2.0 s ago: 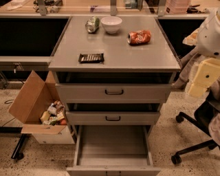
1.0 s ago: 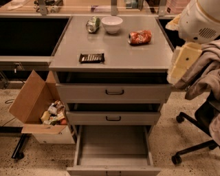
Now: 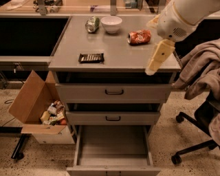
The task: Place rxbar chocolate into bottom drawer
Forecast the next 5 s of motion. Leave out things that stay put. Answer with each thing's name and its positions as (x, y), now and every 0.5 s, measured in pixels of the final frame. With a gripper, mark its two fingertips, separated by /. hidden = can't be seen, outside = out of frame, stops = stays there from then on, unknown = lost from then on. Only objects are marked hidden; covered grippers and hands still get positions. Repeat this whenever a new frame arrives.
robot gripper with yellow fingers: (149, 73)/(147, 25) (129, 66)/(128, 26) (111, 63)/(112, 28) (103, 63)/(106, 32) (98, 64)/(103, 35) (95, 65)/(101, 38) (92, 65)/(100, 40) (90, 65)/(97, 44) (89, 62)/(94, 48) (89, 60)/(92, 52) (90, 59)/(92, 52)

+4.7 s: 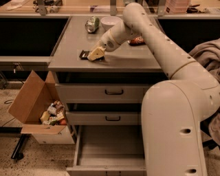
black rxbar chocolate bar: (92, 56) (92, 55) (95, 57) (98, 62) (105, 75) (116, 93) (121, 104) (123, 113) (124, 125) (125, 132) (125, 136)
robot gripper with yellow fingers: (89, 59)/(92, 52) (90, 59)/(92, 51) (92, 61)/(94, 52) (95, 67)/(97, 57) (101, 80)/(102, 70) (111, 98)/(113, 88) (116, 108)/(118, 99) (119, 117)/(120, 108) (120, 130)/(122, 121) (121, 136)/(123, 127) (121, 140)/(123, 130)

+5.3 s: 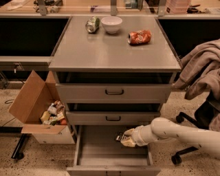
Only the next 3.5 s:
black rxbar chocolate bar: (126, 139) (124, 143) (123, 147) (123, 149) (123, 151) (123, 154) (123, 156) (124, 158)
robot gripper with yellow fingers: (122, 143)/(124, 133) (121, 147)/(123, 137) (120, 150)/(122, 142) (120, 152)/(123, 144) (120, 154)/(123, 146) (120, 156)/(123, 148) (120, 158)/(123, 151) (121, 159)/(128, 142)

